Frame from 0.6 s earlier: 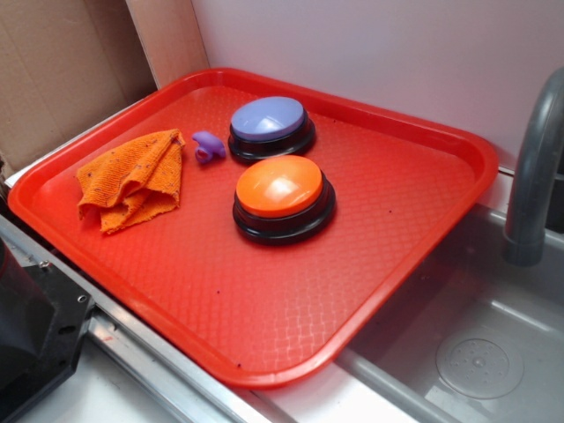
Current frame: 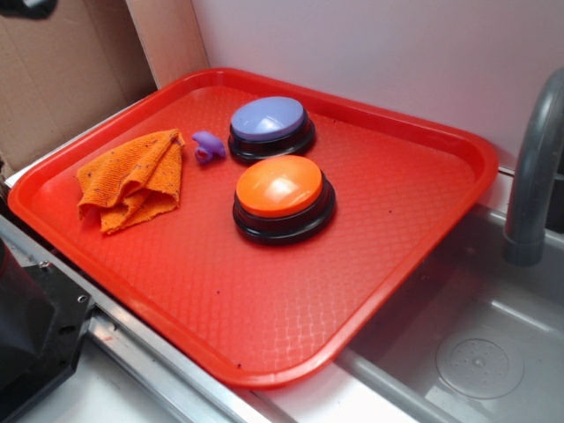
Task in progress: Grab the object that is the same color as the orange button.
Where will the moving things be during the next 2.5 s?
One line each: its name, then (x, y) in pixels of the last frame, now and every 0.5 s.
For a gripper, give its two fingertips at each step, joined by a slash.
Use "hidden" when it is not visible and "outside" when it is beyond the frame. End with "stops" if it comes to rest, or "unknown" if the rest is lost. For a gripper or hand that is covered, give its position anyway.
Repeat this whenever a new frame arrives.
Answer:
robot's right gripper: outside/(22, 11) (23, 78)/(85, 83) (76, 134)/(131, 132) (105, 167)/(154, 166) (112, 166)/(148, 166) (113, 163)/(135, 164)

